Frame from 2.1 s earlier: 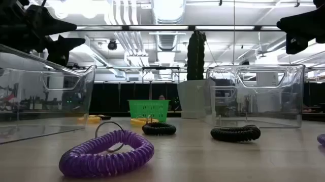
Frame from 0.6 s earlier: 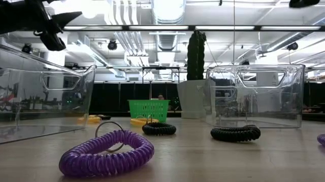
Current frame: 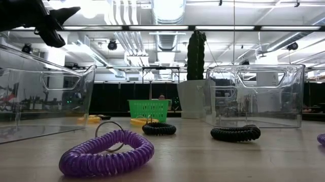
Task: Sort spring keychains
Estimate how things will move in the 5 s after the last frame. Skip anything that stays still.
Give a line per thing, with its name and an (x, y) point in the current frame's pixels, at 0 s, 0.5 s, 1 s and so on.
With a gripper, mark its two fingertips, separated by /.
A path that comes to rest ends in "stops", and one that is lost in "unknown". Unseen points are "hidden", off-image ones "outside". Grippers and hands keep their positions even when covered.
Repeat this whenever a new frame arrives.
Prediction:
purple spring keychain: hidden hidden hidden hidden hidden hidden hidden (323, 13) (245, 27) (232, 66) (234, 99)
robot's right gripper: outside outside outside outside outside outside outside outside (233, 30)/(233, 30) (231, 70)/(231, 71) (227, 96)/(227, 96)

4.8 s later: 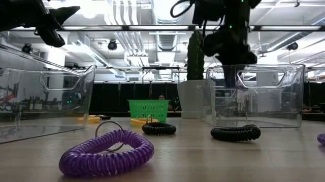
purple spring keychain: (236, 87) (231, 117) stops
robot's right gripper: (228, 89)/(229, 89) (233, 103)/(237, 103) (217, 59)/(220, 65) outside outside outside outside outside outside outside outside

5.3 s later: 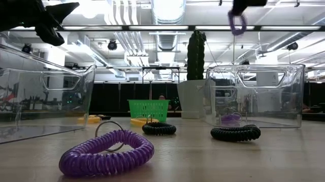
purple spring keychain: (237, 23) (236, 73) (244, 104) (243, 110) (242, 115) (242, 115) (242, 115) (242, 115) (242, 115) (242, 115) hidden
robot's left gripper: (78, 5)/outside (78, 5)/outside (78, 3)/outside (78, 3)/outside (78, 4)/outside (79, 5)/outside (86, 9)/outside (92, 17)/outside (94, 10)/outside (95, 12)/outside (96, 9)/outside
robot's right gripper: (234, 17)/(234, 17) (233, 68)/(233, 68) (240, 100)/(240, 100) (233, 96)/(234, 97) (205, 48)/(207, 53) outside/(196, 7) outside outside/(251, 7) (286, 93)/(261, 97) (248, 110)/(233, 111) (254, 129)/(239, 128)

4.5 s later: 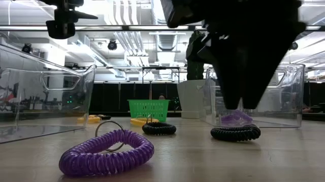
black spring keychain: (236, 133) (233, 130) (231, 127) (229, 124) (184, 73) (153, 69) (155, 86) (156, 100) hidden hidden hidden
robot's left gripper: (95, 12)/outside (96, 9)/outside (97, 6)/outside (98, 7)/outside stops
robot's right gripper: (248, 110)/(233, 111) (254, 129)/(239, 128) (261, 149)/(248, 147) (238, 129)/(238, 129) (160, 32)/(160, 32) (150, 69)/(150, 69) (151, 84)/(151, 84) (153, 96)/(153, 96) (146, 92)/(147, 92) (140, 86)/(144, 89) (133, 57)/(135, 61)

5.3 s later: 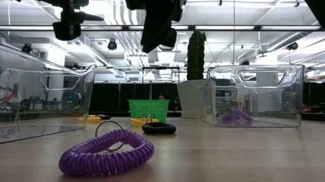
black spring keychain: (159, 128) (159, 128) (159, 128) (159, 128) (159, 128) (159, 128) (151, 110) (140, 87) (130, 65) (137, 78) (145, 103)
robot's left gripper: (102, 16)/outside (119, 29)/(121, 12) (126, 32)/(128, 15) (114, 4)/outside outside outside outside stops
robot's right gripper: (143, 47)/(144, 52) (179, 38)/(179, 42) (171, 38)/(172, 42) (161, 75)/(160, 81) (168, 104)/(165, 107) (168, 114)/(163, 115) (167, 132)/(164, 132) (159, 123)/(158, 123) (129, 56)/(129, 56) (135, 69)/(135, 69) (143, 102)/(144, 102)

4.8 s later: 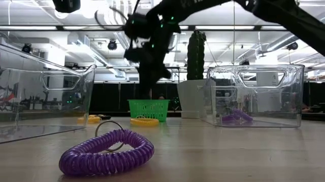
black spring keychain: (144, 99) (147, 111) hidden hidden hidden hidden hidden hidden hidden hidden hidden
robot's left gripper: outside outside outside outside (95, 21)/(99, 7) (101, 53)/(109, 44) (101, 85)/(111, 80) (92, 107)/(103, 105) (90, 117)/(102, 115) (92, 117)/(103, 116) (92, 119)/(96, 119)
robot's right gripper: (141, 93)/(141, 93) (144, 103)/(145, 103) (141, 95)/(147, 96) (133, 62)/(139, 66) (129, 39)/(134, 45) outside outside outside outside stops

